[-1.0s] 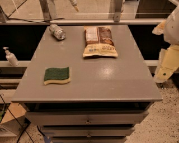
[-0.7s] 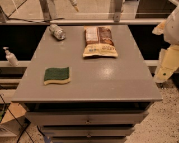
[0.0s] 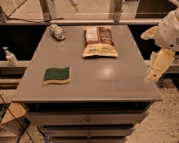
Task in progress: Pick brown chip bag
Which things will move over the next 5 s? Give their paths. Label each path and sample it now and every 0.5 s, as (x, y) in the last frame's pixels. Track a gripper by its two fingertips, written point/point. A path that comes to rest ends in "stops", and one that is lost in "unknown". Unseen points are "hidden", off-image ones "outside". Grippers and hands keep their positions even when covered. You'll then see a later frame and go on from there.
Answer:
robot gripper: (147, 82)/(141, 37) (140, 78)/(137, 36) (134, 75)/(133, 34) (127, 70)/(128, 33) (119, 63)/(124, 29) (115, 60)/(122, 27) (110, 56)/(119, 24) (106, 54)/(116, 27) (101, 53)/(112, 30) (100, 52)/(110, 32) (98, 50)/(107, 35)

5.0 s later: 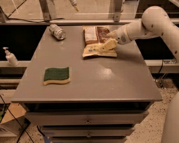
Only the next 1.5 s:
brown chip bag: (98, 42) (99, 39) (101, 34) (102, 30)
robot gripper: (98, 50)/(107, 35) (98, 48)/(105, 37) (99, 43)/(107, 31) (100, 38)/(109, 26)

